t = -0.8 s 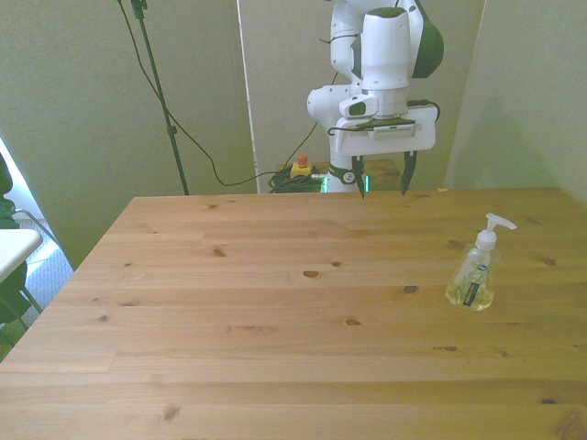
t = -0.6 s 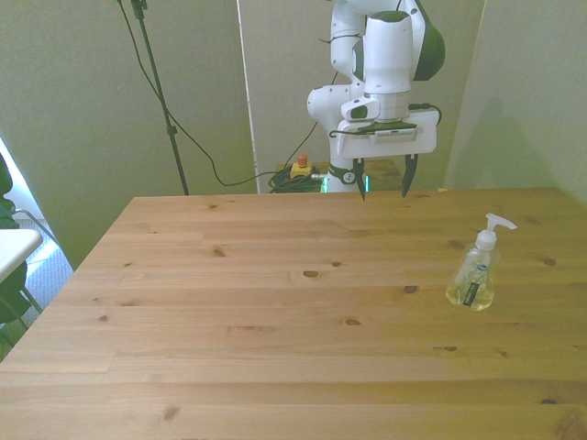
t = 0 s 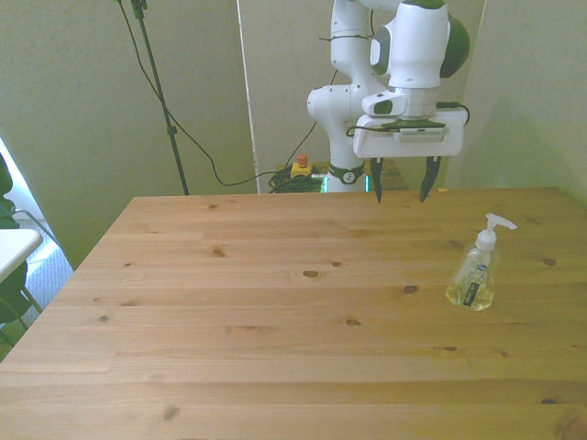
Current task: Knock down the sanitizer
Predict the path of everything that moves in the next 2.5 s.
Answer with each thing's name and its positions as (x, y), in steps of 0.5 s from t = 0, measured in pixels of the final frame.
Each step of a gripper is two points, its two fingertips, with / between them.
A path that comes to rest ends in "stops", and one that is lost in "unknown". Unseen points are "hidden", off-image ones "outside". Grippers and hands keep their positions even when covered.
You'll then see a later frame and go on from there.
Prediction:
clear sanitizer pump bottle: (476, 270) (476, 270) (476, 270) (476, 270) (481, 280) (488, 292)
gripper: (383, 200)/(422, 200) (423, 222)/(464, 222) (449, 238)/(484, 238) (462, 246)/(482, 247) (471, 258)/(473, 259) (479, 284)/(479, 284)

